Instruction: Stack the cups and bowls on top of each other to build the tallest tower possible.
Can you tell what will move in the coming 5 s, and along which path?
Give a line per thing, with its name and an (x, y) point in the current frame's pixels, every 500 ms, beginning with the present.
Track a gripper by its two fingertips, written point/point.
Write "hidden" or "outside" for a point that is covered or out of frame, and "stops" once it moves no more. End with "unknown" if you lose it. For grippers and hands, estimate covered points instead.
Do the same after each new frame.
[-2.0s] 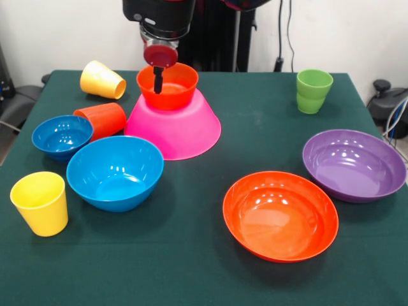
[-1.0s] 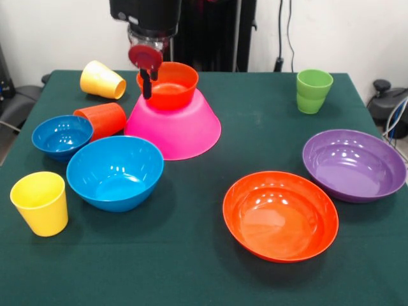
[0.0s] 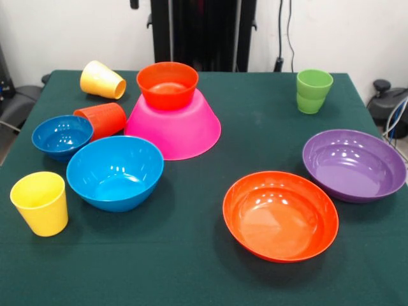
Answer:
gripper: (135, 8)/(144, 0) (137, 22)/(147, 14) (146, 37)/(155, 29) (151, 29)/(161, 20) outside outside outside outside (147, 35)/(154, 22) (140, 56)/(146, 43) (135, 73)/(141, 60)

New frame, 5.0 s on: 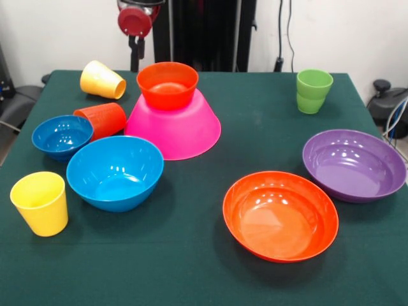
small red-orange bowl: (167, 85) (167, 85) (166, 85) (158, 84) (153, 90) (152, 91) (154, 87) (160, 79) (161, 75) stops
gripper: (135, 71)/(141, 58) (137, 88)/(145, 75) (139, 100)/(150, 87) (134, 112)/(149, 97) (122, 112)/(137, 97) (126, 112)/(137, 97) (137, 109)/(146, 95) (147, 103)/(154, 88) (148, 97)/(155, 82) (142, 85)/(150, 72) (154, 69)/(161, 58)

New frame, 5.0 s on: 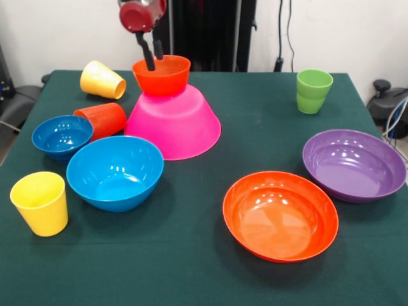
gripper: (152, 69)/(159, 59) (171, 67)/(177, 56) (175, 72)/(180, 59) (175, 72)/(180, 59) (171, 69)/(177, 57) (164, 65)/(171, 53) (155, 62)/(162, 52) (153, 68)/(160, 59) (161, 75)/(167, 67) (155, 78)/(162, 70) (147, 78)/(154, 71)

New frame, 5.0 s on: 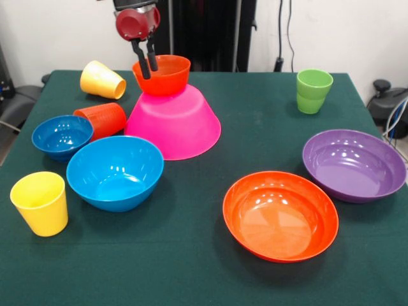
gripper: (147, 78)/(154, 70) (149, 82)/(155, 74) (150, 86)/(156, 76) (147, 86)/(154, 76) (143, 89)/(150, 76) (147, 93)/(157, 82) (148, 92)/(157, 79) (148, 92)/(157, 81) (149, 94)/(159, 83) (151, 96)/(162, 87) (153, 97)/(164, 87)

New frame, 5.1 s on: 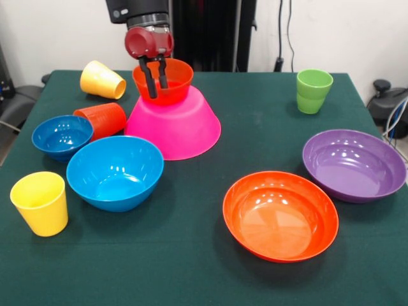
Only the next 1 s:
small red-orange bowl: (163, 81) (163, 75) (174, 73)
gripper: (154, 98)/(164, 87) (178, 96)/(180, 78) (196, 83)/(192, 69)

